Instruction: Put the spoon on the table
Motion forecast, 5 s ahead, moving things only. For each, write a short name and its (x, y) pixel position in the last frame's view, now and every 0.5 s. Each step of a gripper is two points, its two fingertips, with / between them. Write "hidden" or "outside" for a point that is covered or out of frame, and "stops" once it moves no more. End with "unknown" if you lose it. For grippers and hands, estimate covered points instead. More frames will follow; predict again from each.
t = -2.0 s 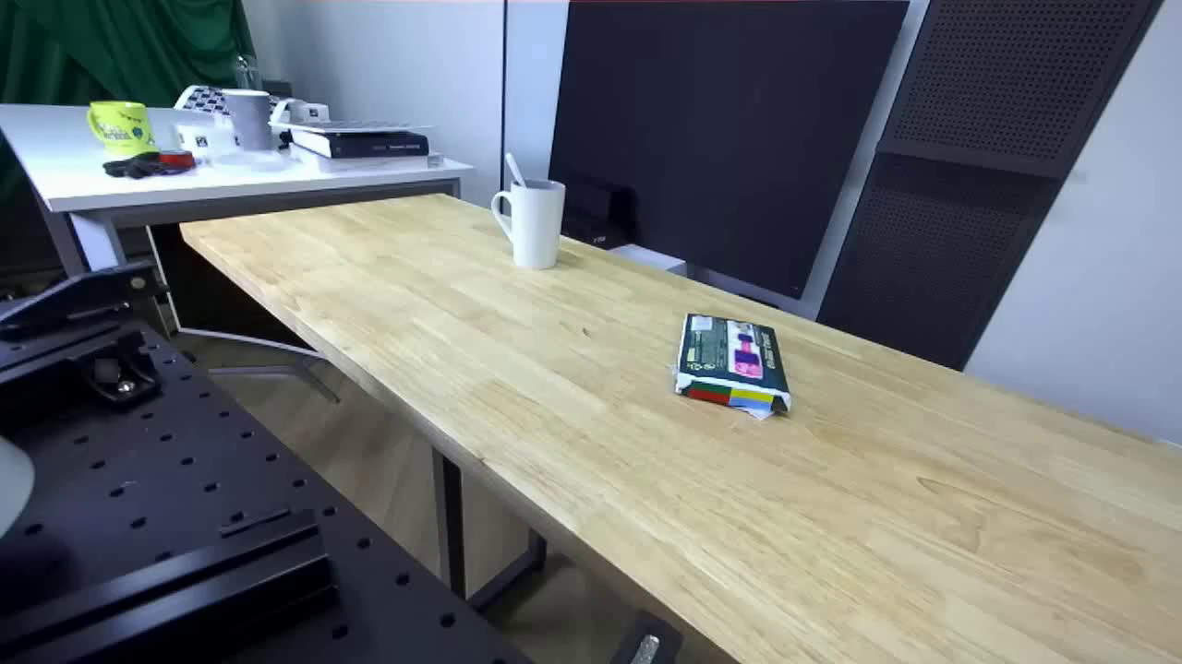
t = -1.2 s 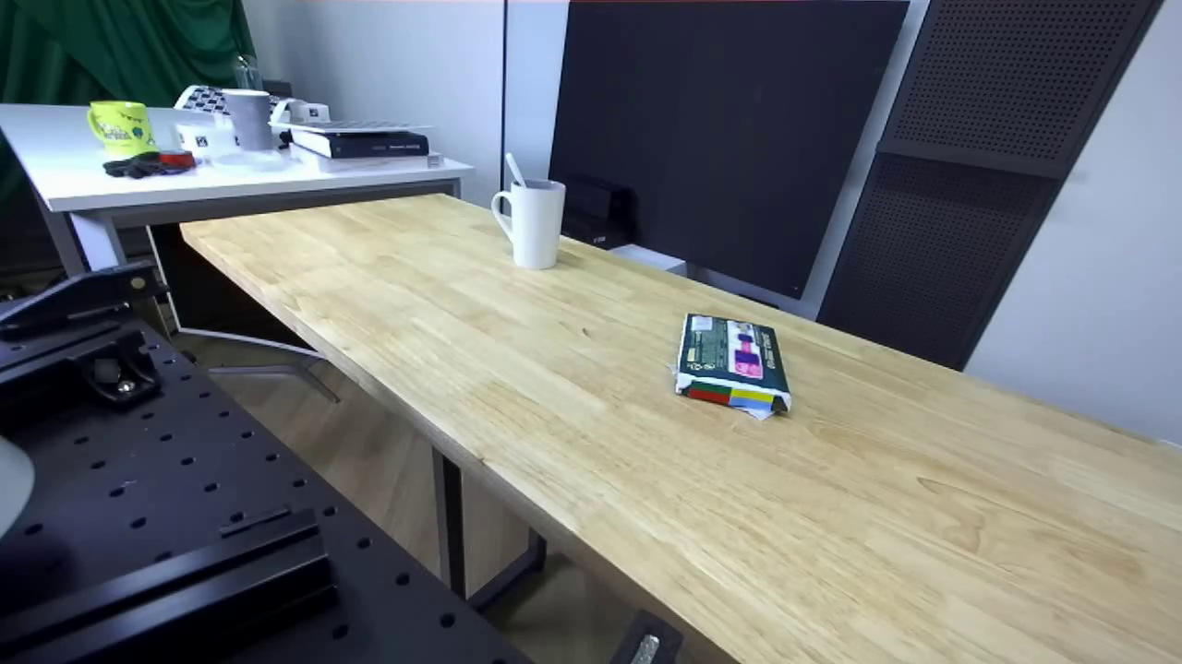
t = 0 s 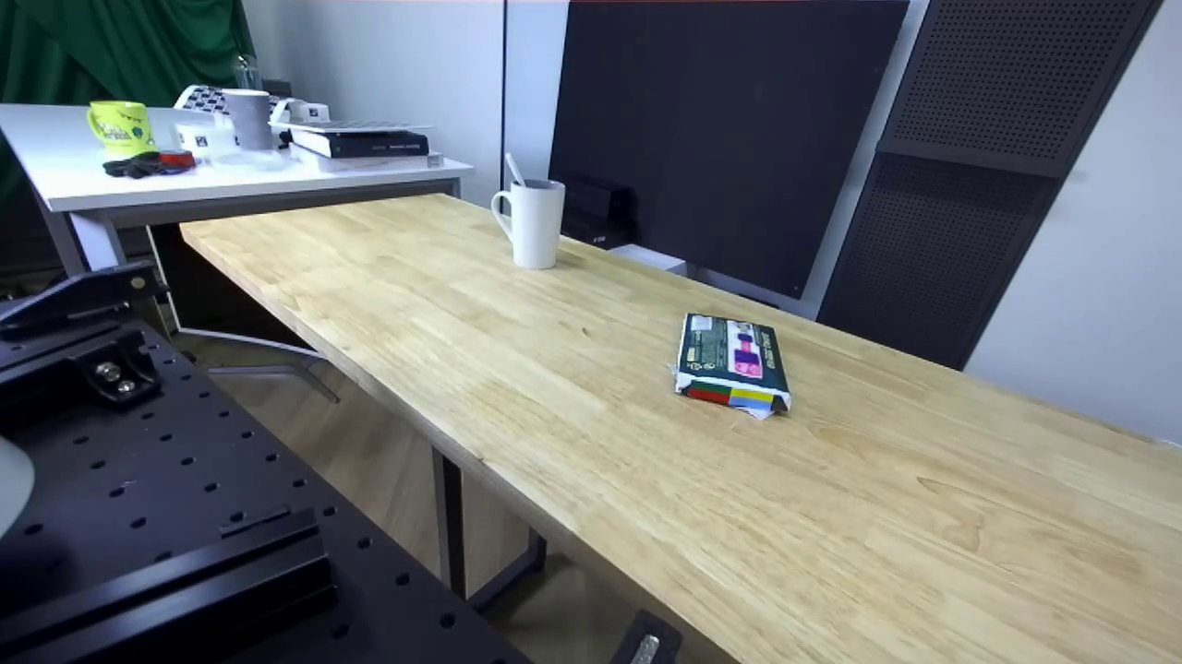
gripper: outside outside/(618, 5) (635, 11)/(574, 32) (593, 49)/(535, 65) (574, 65)/(517, 78) (575, 69)/(517, 82) (563, 105)/(506, 117) (553, 127)/(497, 140) (552, 134)/(498, 148) (547, 145)/(495, 159) (543, 154)/(497, 166)

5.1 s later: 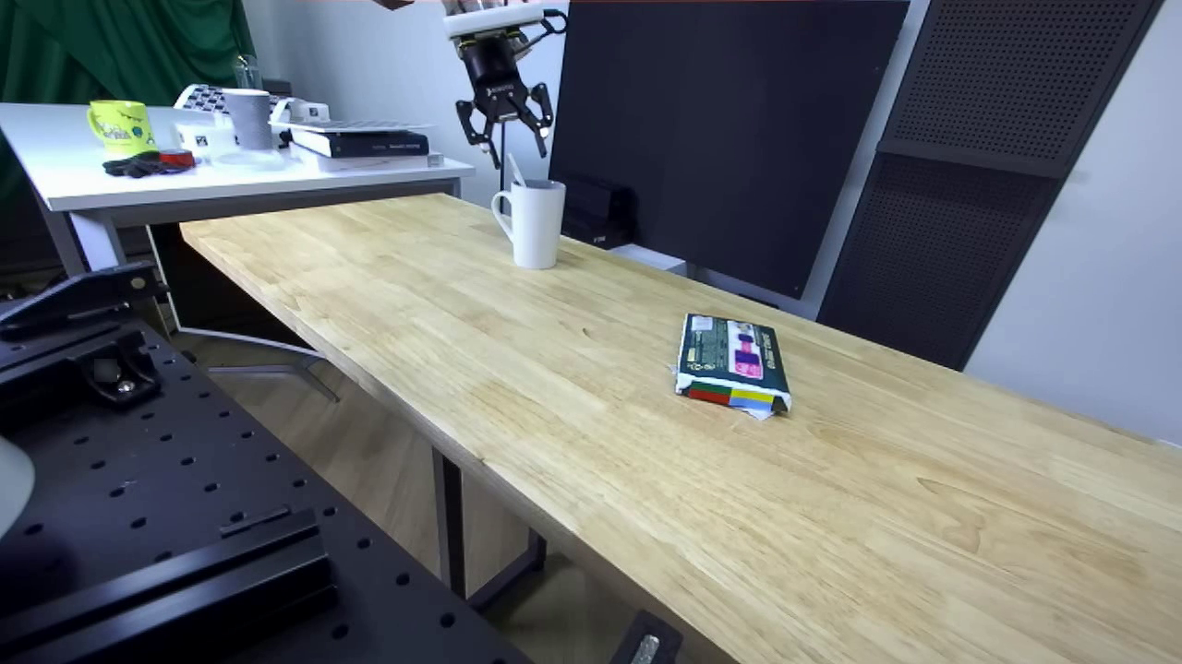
white-handled spoon: (530, 201) (530, 201) (530, 201) (530, 201) (530, 201) (530, 201) (530, 201) (529, 200) (529, 193) (534, 178) (543, 116)
gripper: (542, 155)/(499, 167) (532, 163)/(516, 167) (528, 164)/(528, 164) (535, 160)/(514, 165) (536, 157)/(488, 165) (539, 159)/(486, 169) (533, 168)/(501, 175) (533, 168)/(500, 175) (523, 170)/(514, 172) (531, 153)/(522, 156) (541, 83)/(531, 85)

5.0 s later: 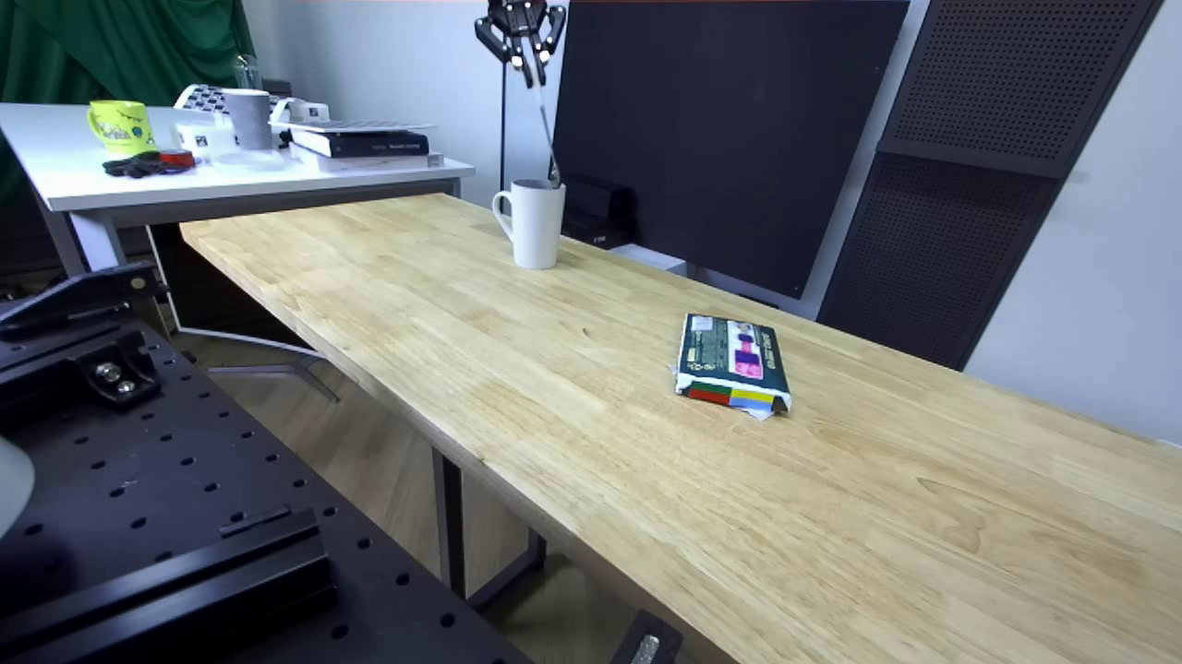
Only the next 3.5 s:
white-handled spoon: (543, 116) (548, 60) (489, 122) (470, 153) (456, 178) (455, 188) (464, 208) (473, 227)
gripper: (541, 83)/(531, 85) (546, 15)/(536, 17) (490, 92)/(479, 92) (465, 131)/(455, 130) (461, 155)/(451, 155) (460, 165)/(450, 164) (475, 159)/(442, 157) (519, 97)/(462, 101)

